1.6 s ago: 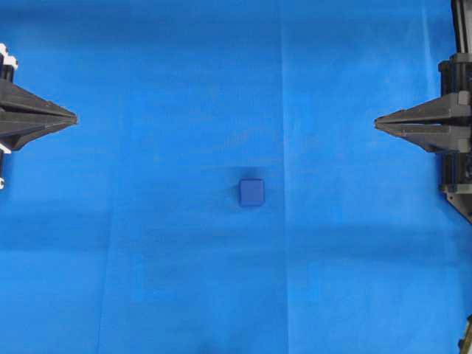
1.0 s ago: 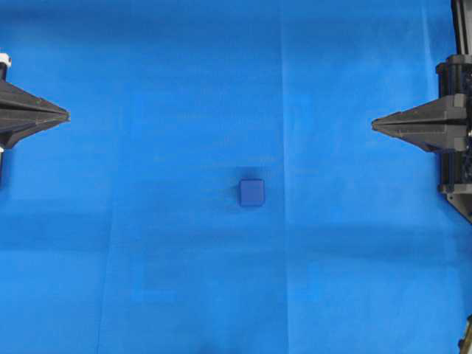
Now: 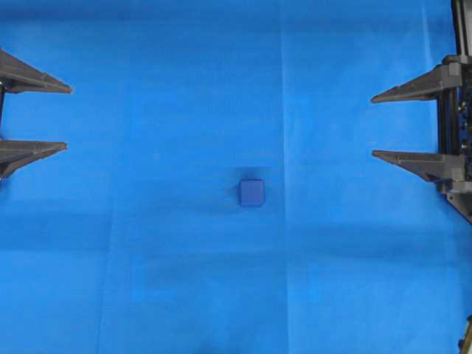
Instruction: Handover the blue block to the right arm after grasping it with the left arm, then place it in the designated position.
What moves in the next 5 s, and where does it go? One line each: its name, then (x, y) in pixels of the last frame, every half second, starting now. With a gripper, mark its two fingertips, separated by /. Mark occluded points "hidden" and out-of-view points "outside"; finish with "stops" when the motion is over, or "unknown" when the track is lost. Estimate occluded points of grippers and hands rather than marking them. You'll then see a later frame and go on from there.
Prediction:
left gripper: (73, 91)/(67, 146) (132, 94)/(129, 149) (190, 97)/(190, 152) (233, 104)/(235, 157) (266, 113)/(268, 164) (291, 124)/(294, 175) (280, 138)/(283, 195) (272, 142)/(276, 195) stops
right gripper: (371, 100)/(372, 153) (371, 99)/(371, 151) (370, 98)/(370, 150) (370, 96)/(370, 149) (370, 94)/(370, 147) (370, 92)/(370, 145) (370, 92)/(370, 145) (368, 92)/(368, 145) (366, 92)/(366, 145) stops

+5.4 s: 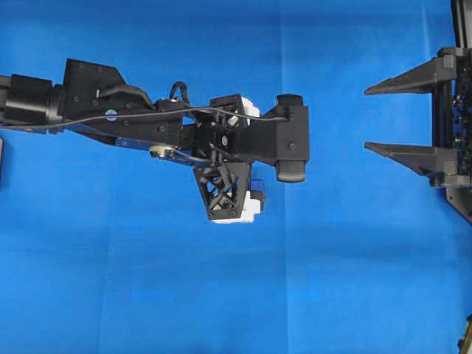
blue block: (251, 192) (251, 192) (251, 192) (251, 192) (251, 192) (250, 188) (244, 173) (237, 148) (236, 142) (234, 142) (232, 142)
left gripper: (263, 150)/(265, 198) (259, 162)/(260, 204) (255, 169)/(257, 209) (254, 174)/(255, 207) (254, 178)/(254, 206) (252, 175)/(253, 203) (247, 157)/(250, 190) (242, 129)/(244, 169) (240, 123)/(243, 164) (239, 123)/(242, 164) (236, 121)/(239, 163)

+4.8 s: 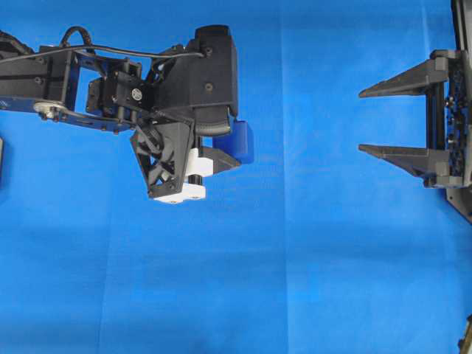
blue block: (233, 142) (229, 140) (225, 138) (212, 134) (198, 135) stops
left gripper: (237, 122)/(240, 164) (233, 119)/(236, 162) (228, 116)/(232, 160) (214, 111)/(220, 156) (199, 111)/(205, 159) stops
right gripper: (358, 95)/(358, 148) (358, 94)/(358, 147) (358, 93)/(358, 146) (358, 93)/(358, 145) (356, 93)/(356, 145) (358, 92)/(355, 147) (359, 103)/(353, 143) (357, 113)/(350, 144) (354, 119)/(348, 146) stops

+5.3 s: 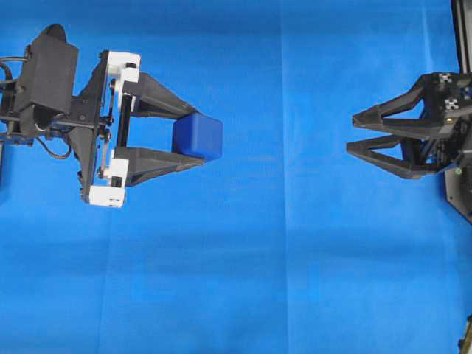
blue block: (198, 137) (197, 140) (196, 143) (196, 145) (195, 145) (194, 142) (203, 141) (234, 137) (273, 131) (313, 125) (317, 129)
left gripper: (198, 113)/(204, 161) (198, 115)/(204, 164) (198, 118)/(204, 167) (197, 119)/(203, 168) (197, 119)/(203, 168) (199, 113)/(203, 171) stops
right gripper: (352, 120)/(346, 148) (283, 124)/(288, 153) (213, 129)/(231, 159) (182, 131)/(206, 162) (178, 133)/(204, 163) (176, 128)/(203, 160) (186, 125)/(211, 158) (217, 120)/(240, 155) (258, 112)/(279, 150) (300, 105)/(317, 145) (304, 102)/(312, 155)

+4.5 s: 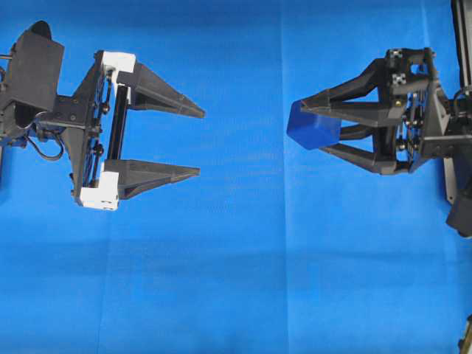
blue block: (313, 125) (317, 129) (320, 130) (321, 128) (321, 128) (321, 128) (326, 128) (334, 131) (331, 142) (303, 162) (275, 183)
right gripper: (300, 105)/(317, 145) (304, 102)/(312, 155) (307, 101)/(311, 158) (308, 101)/(313, 158) (308, 101)/(313, 158) (309, 101)/(313, 157) (315, 104)/(316, 155) (324, 108)/(323, 157) (321, 119)/(320, 166) (295, 141)/(294, 184) (268, 163)/(269, 202)

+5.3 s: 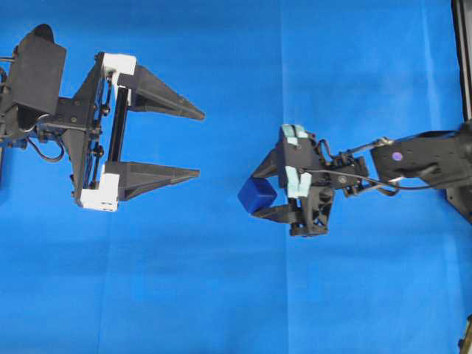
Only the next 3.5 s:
blue block: (257, 195) (240, 192) (240, 192) (265, 190) stops
right gripper: (251, 176)/(252, 214) (235, 175)/(234, 210) (235, 175)/(234, 210) (236, 171)/(237, 209) (253, 150)/(253, 196) (304, 112)/(302, 164) (324, 100)/(321, 154) (314, 99)/(314, 158)

